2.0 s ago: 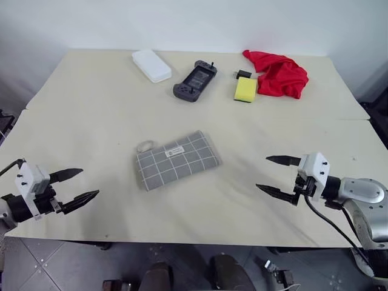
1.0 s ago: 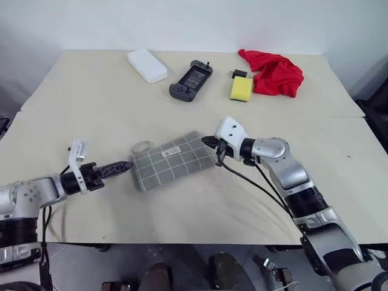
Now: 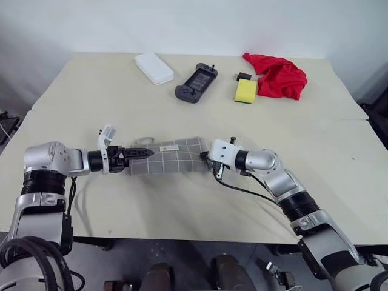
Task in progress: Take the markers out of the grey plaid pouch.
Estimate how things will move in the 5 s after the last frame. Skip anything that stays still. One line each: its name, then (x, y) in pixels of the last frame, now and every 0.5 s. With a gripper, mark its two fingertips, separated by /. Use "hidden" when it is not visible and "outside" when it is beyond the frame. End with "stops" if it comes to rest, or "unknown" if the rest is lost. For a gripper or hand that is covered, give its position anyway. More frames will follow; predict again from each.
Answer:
grey plaid pouch: (169, 157) (171, 155) (191, 168) (192, 167) (195, 166) (197, 159) (196, 142) (195, 124) (211, 123) (205, 121) (210, 122)
left gripper: (155, 152)/(152, 155) (159, 150)/(156, 152) (179, 168)/(176, 169) (176, 165)/(173, 166) (179, 159)/(176, 161) (182, 152)/(179, 152) (178, 138)/(176, 138) (175, 125)/(173, 124) (193, 116)/(191, 114) (201, 116)/(198, 114) (200, 118)/(198, 116)
right gripper: (202, 158)/(199, 155) (204, 159)/(203, 158) (189, 158)/(181, 150) (189, 174)/(186, 171) (192, 176)/(190, 174) (202, 176)/(202, 170) (223, 172)/(229, 159) (244, 169)/(255, 147) (205, 129)/(212, 113) (198, 112)/(212, 101) (202, 126)/(217, 114)

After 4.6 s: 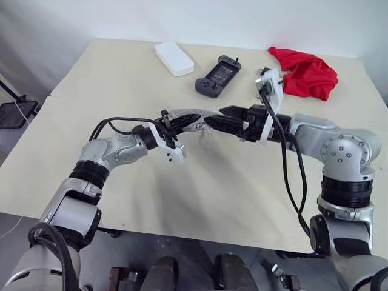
grey plaid pouch: (206, 122) (211, 122) (216, 123) (218, 123) (218, 125) (213, 124) (216, 126) (214, 119) (234, 139) (238, 145) (237, 152)
left gripper: (201, 116)/(199, 114) (200, 119)/(197, 116) (199, 122)/(196, 119) (198, 122)/(195, 119) (197, 125)/(194, 122) (189, 124)/(186, 123) (192, 127)/(189, 126) (193, 126)/(190, 125) (214, 144)/(211, 142) (218, 152)/(215, 150) (216, 158)/(214, 156)
right gripper: (204, 119)/(219, 110) (201, 128)/(216, 115) (198, 138)/(213, 120) (199, 129)/(205, 122) (226, 121)/(228, 119) (277, 118)/(283, 115) (293, 127)/(303, 120) (324, 129)/(332, 125) (257, 124)/(259, 122) (244, 133)/(246, 131) (236, 146)/(238, 144)

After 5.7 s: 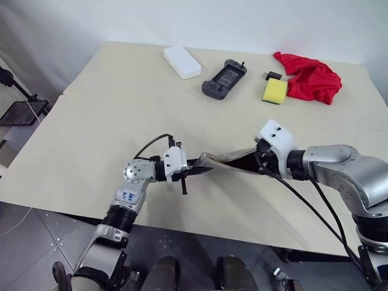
grey plaid pouch: (235, 162) (231, 159) (228, 158) (231, 158) (232, 153) (230, 151) (227, 151) (234, 153) (239, 158) (235, 154) (233, 149)
black marker with red cap: hidden hidden hidden hidden hidden (239, 158) (241, 152) (305, 159) (339, 187) (334, 190) (333, 195)
left gripper: (213, 167)/(212, 164) (211, 164)/(209, 160) (212, 168)/(211, 164) (211, 166)/(210, 163) (213, 159)/(211, 156) (210, 156)/(208, 153) (208, 155)/(206, 152) (211, 160)/(209, 157) (213, 164)/(211, 161) (210, 158)/(207, 156) (209, 153)/(206, 152)
right gripper: (226, 164)/(227, 161) (223, 164)/(226, 157) (220, 166)/(225, 157) (221, 166)/(226, 158) (229, 159)/(231, 153) (228, 158)/(228, 155) (232, 149)/(233, 145) (294, 155)/(297, 151) (324, 183)/(328, 181) (321, 142)/(344, 121) (264, 135)/(266, 132)

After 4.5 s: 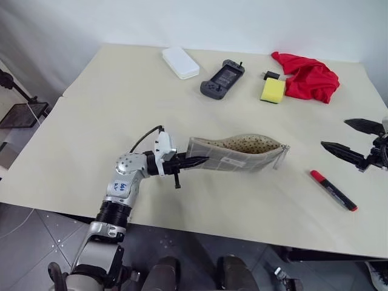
grey plaid pouch: (235, 154) (233, 149) (234, 151) (231, 153) (229, 155) (222, 149) (230, 152) (234, 152) (238, 153) (240, 154) (237, 151)
right gripper: (321, 142)/(344, 121) (264, 135)/(266, 132) (241, 151)/(242, 147) (225, 160)/(228, 153) (219, 162)/(224, 153) (212, 158)/(217, 150) (219, 159)/(222, 152) (225, 156)/(227, 151) (229, 155)/(229, 151) (232, 158)/(232, 154) (244, 149)/(245, 144)

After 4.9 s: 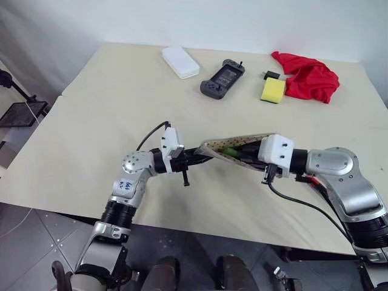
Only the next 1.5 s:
grey plaid pouch: (238, 152) (233, 149) (225, 146) (206, 140)
green highlighter: (242, 156) (281, 123) (315, 110) (336, 178)
left gripper: (213, 157)/(211, 154) (209, 154)/(206, 152) (202, 151)/(199, 150) (184, 145)/(181, 145)
right gripper: (236, 156)/(237, 150) (274, 121)/(277, 117) (307, 107)/(313, 103) (323, 176)/(330, 172)

